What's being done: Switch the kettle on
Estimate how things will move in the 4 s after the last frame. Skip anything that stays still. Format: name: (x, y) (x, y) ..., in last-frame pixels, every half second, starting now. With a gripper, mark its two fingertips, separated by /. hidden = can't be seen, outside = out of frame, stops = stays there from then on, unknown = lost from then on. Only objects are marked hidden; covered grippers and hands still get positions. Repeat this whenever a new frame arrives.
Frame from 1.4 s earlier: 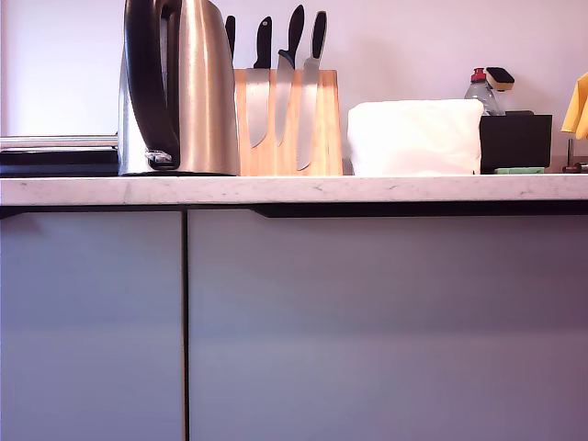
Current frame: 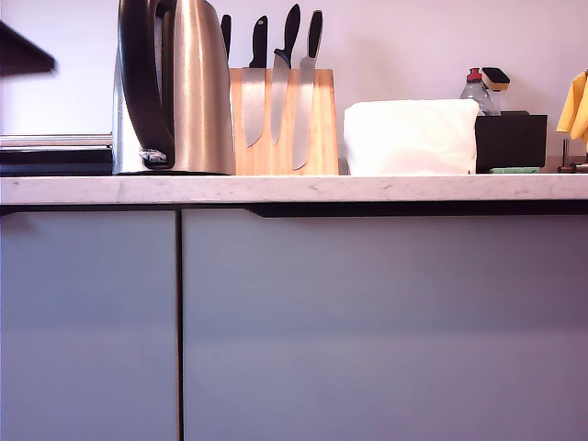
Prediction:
left gripper: (54, 68)/(54, 62) (91, 92)/(92, 86) (128, 117)/(129, 111) (154, 141)/(156, 136) (158, 150)/(160, 146) (114, 94)/(115, 90) (56, 47)/(59, 40) outside outside
right gripper: outside outside (452, 102)/(447, 92) (451, 97)/(447, 87) (450, 92)/(446, 81) (457, 95)/(453, 84) (489, 104)/(486, 95) (555, 114)/(552, 107) outside

